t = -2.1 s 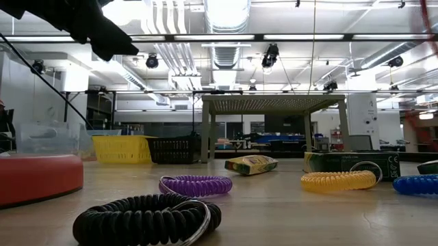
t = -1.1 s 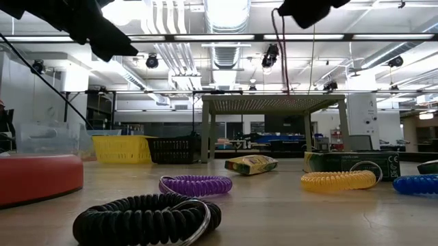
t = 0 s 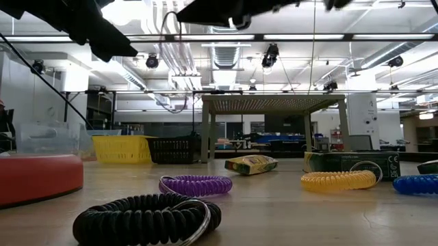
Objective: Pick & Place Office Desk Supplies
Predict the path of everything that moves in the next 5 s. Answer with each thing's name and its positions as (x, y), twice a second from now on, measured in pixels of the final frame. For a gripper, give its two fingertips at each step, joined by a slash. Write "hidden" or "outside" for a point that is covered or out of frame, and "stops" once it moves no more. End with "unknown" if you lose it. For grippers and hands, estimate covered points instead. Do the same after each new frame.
thin red and black cable: (170, 65) (183, 74) (172, 61) (164, 61) (131, 68) (123, 69) (121, 67) (120, 67) (121, 68) (122, 69) (125, 75)
robot's left gripper: (137, 54)/(130, 45) (134, 59)/(127, 50) (134, 59)/(126, 51) (137, 55)/(130, 45) (141, 45)/(135, 31) (136, 54)/(130, 42) (136, 54)/(131, 42) (135, 52)/(132, 46) (134, 49)/(134, 49) (133, 52)/(133, 51) (128, 60)/(128, 60)
robot's right gripper: (179, 20)/(179, 20) (183, 40)/(183, 40) (176, 26)/(176, 26) (173, 17)/(173, 17) (135, 31)/(135, 31) (131, 33)/(131, 33) (127, 25)/(127, 25) (127, 25)/(127, 25) (127, 25)/(127, 25) (127, 25)/(127, 25) (126, 29)/(126, 29)

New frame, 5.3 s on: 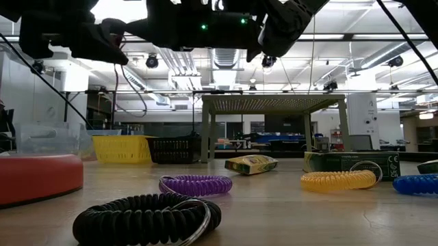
thin red and black cable: (127, 78) (117, 77) (117, 80) (114, 79) (114, 81) (102, 99) (88, 118) (71, 132) (64, 135) (67, 136) (74, 137)
robot's left gripper: (127, 63)/(127, 63) (127, 63)/(127, 63) (127, 72)/(127, 72) (125, 54)/(125, 54) (120, 63)/(120, 63) (113, 82)/(113, 82) (101, 102)/(101, 102) (66, 122)/(66, 122) (68, 124)/(69, 124) (66, 126)/(75, 127) (74, 137)/(87, 136)
robot's right gripper: (126, 29)/(126, 29) (127, 30)/(127, 30) (136, 39)/(139, 39) (136, 39)/(139, 40) (137, 42)/(139, 42) (136, 45)/(139, 45) (136, 48)/(139, 48) (136, 48)/(139, 49) (136, 49)/(139, 49) (136, 55)/(139, 56) (136, 56)/(139, 56)

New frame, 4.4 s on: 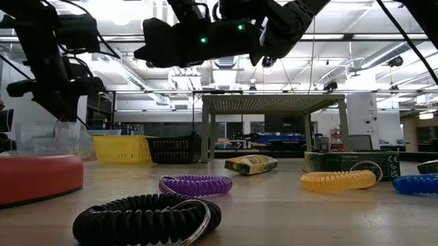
thin red and black cable: (66, 135) (72, 140) (83, 127) (82, 135) (81, 138) (78, 145) stops
robot's left gripper: (67, 123)/(74, 124) (71, 140)/(84, 140) (87, 112)/(99, 110) (82, 122)/(94, 120) (81, 123)/(93, 120) (67, 121)/(76, 121) (72, 120)/(79, 122) (77, 122)/(86, 123) (104, 116)/(114, 112) (117, 112)/(126, 107) (153, 61)/(156, 54)
robot's right gripper: (136, 55)/(139, 55) (136, 55)/(139, 56) (136, 56)/(139, 56) (136, 56)/(139, 56) (136, 56)/(139, 56) (137, 56)/(139, 56) (137, 63)/(139, 63) (137, 64)/(140, 64) (138, 64)/(140, 64) (139, 73)/(141, 72) (139, 52)/(141, 53)

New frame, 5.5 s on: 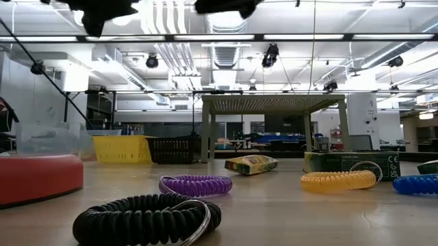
robot's left gripper: (140, 10)/outside outside outside outside outside outside (166, 12)/(165, 5) (184, 31)/(186, 24) (203, 33)/(206, 25) (229, 63)/(237, 56) (237, 94)/(257, 84)
robot's right gripper: (198, 9)/(198, 11) (259, 1)/(258, 3) (276, 22)/(275, 22) outside outside outside outside outside outside stops

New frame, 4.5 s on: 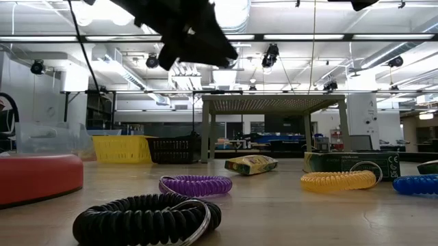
small yellow crayon box: (251, 165) (251, 165) (251, 165) (251, 165) (252, 164) (253, 163) (227, 151) (185, 131) (143, 111) (129, 114) (131, 128)
robot's left gripper: (229, 63)/(237, 56) (237, 94)/(257, 84) (249, 124)/(272, 116) (243, 155)/(266, 151) (240, 164)/(260, 162) (243, 164)/(254, 163) (239, 150)/(249, 149) (182, 90)/(192, 88) (125, 90)/(135, 87) (128, 116)/(137, 115) (127, 129)/(136, 127)

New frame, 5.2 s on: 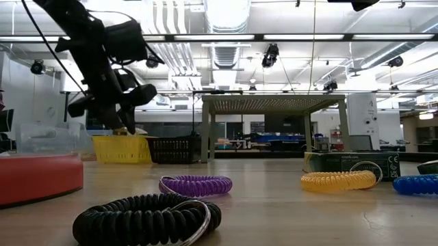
small yellow crayon box: (130, 132) (131, 133) (125, 156) stops
large green crayon box: (352, 167) (352, 167) (352, 167) (352, 167) (352, 167) (352, 167) (352, 167) (352, 167) (352, 167) (350, 167) (333, 166)
robot's left gripper: (125, 135)/(134, 133) (126, 135)/(136, 134) (122, 136)/(140, 133) (140, 115)/(158, 109) (164, 94)/(180, 79) (201, 96)/(211, 86) (246, 100)/(254, 94) (307, 103)/(321, 101) (312, 126)/(323, 126) (322, 142)/(332, 145) (302, 162)/(312, 164)

